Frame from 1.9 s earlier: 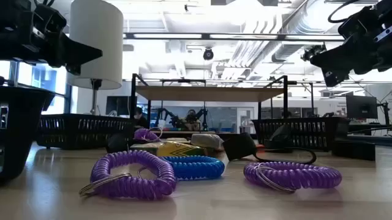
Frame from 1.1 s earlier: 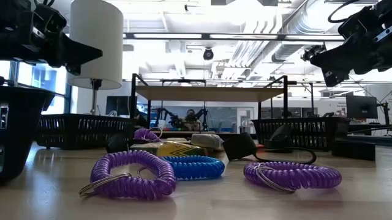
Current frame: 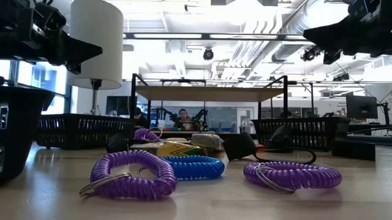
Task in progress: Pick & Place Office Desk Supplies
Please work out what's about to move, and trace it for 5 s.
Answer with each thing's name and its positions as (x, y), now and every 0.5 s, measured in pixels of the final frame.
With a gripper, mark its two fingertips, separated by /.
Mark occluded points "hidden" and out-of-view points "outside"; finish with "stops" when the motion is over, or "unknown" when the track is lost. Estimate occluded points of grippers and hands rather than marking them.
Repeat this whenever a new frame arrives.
robot's right gripper: (302, 35)/(302, 35) outside (380, 29)/(380, 29) outside outside outside outside outside outside outside outside

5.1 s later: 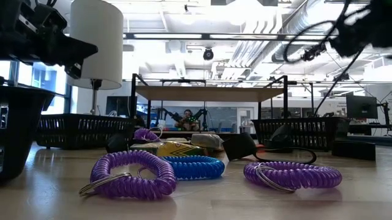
purple coil keychain: hidden (304, 73) (288, 80) (281, 113) hidden hidden hidden hidden hidden hidden hidden
robot's left gripper: (95, 54)/(95, 54) (90, 27)/(80, 16) (102, 24)/(93, 12) (106, 33)/(97, 22) (109, 42)/(102, 33) (110, 41)/(103, 32) (109, 41)/(102, 31) (111, 38)/(104, 28) (110, 38)/(103, 28) (106, 34)/(96, 22) (105, 38)/(96, 28)
robot's right gripper: outside (331, 73)/(331, 73) (289, 81)/(289, 81) (281, 114)/(281, 114) (279, 120)/(281, 118) (280, 55)/(280, 68) outside (388, 114)/outside (354, 153)/(367, 151) (343, 157)/(354, 154) (343, 153)/(343, 153)

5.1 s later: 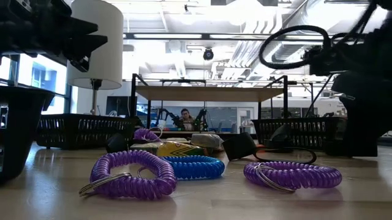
black strap loop: (350, 148) (239, 71) (164, 38) (153, 18) (153, 19) (151, 31) (149, 26) (151, 31) (150, 41) (131, 62) (102, 86)
robot's left gripper: (106, 39)/(97, 28) (102, 19)/(89, 10) (112, 28)/(101, 19) (131, 34)/(121, 23) (146, 23)/(128, 4) (154, 27)/(139, 12) (153, 30)/(140, 17) (149, 25)/(144, 20) (148, 29)/(148, 29) (129, 52)/(129, 52) (85, 95)/(84, 95)
robot's right gripper: (347, 152)/(347, 152) (236, 77)/(236, 77) (159, 38)/(159, 38) (150, 20)/(150, 20) (151, 22)/(151, 23) (148, 34)/(148, 34) (146, 28)/(146, 28) (147, 31)/(148, 32) (150, 38)/(154, 44) (166, 50)/(174, 64) (168, 53)/(176, 66)

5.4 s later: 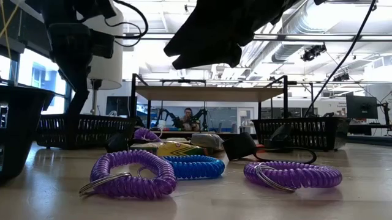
robot's left gripper: (85, 98)/(85, 96) (93, 94)/(94, 89) (114, 56)/(109, 45) (112, 52)/(102, 41) (132, 76)/(124, 68) (152, 81)/(147, 74) (138, 80)/(127, 73) (126, 73)/(112, 62) (135, 57)/(124, 40) (134, 52)/(122, 34) (134, 52)/(120, 36)
robot's right gripper: (169, 52)/(176, 64) (177, 60)/(182, 71) (262, 108)/(263, 119) (321, 130)/(322, 135) (283, 112)/(288, 113) (271, 103)/(277, 103) (283, 112)/(287, 112) (300, 111)/(298, 113) (291, 88)/(287, 96) (296, 131)/(291, 126) (281, 151)/(281, 143)

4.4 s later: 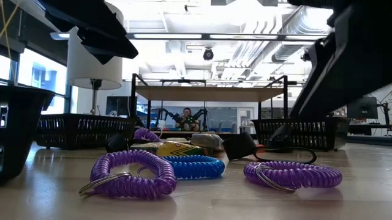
black strap loop: (285, 155) (285, 155) (283, 155) (284, 152) (270, 23) (253, 2) (235, 1) (225, 1) stops
black pencil sharpener: (239, 147) (239, 147) (238, 146) (236, 145) (227, 148) stops
robot's left gripper: (134, 53)/(122, 35) (135, 51)/(121, 35) (132, 51)/(117, 35) (121, 44)/(101, 25) (159, 34)/(137, 18) outside outside outside outside outside outside
robot's right gripper: (301, 118)/(294, 117) (287, 152)/(286, 144) (273, 152)/(275, 144) (274, 154)/(274, 154) (255, 33)/(255, 33) (229, 1)/(229, 1) (211, 9)/(211, 9) outside (204, 0)/(204, 0) outside outside

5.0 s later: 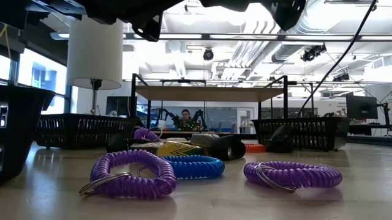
black strap loop: (225, 1) (225, 9) (192, 41) (142, 61) (91, 82) (92, 106) (92, 120) hidden hidden hidden hidden
robot's left gripper: outside (188, 2)/(188, 1) (166, 42)/(166, 42) (115, 35)/(115, 35) (93, 77)/(93, 77) (96, 97)/(96, 97) (93, 115)/(94, 118) (98, 94)/(100, 93) (136, 50)/(136, 43) (135, 67)/(132, 52) (134, 78)/(104, 33)

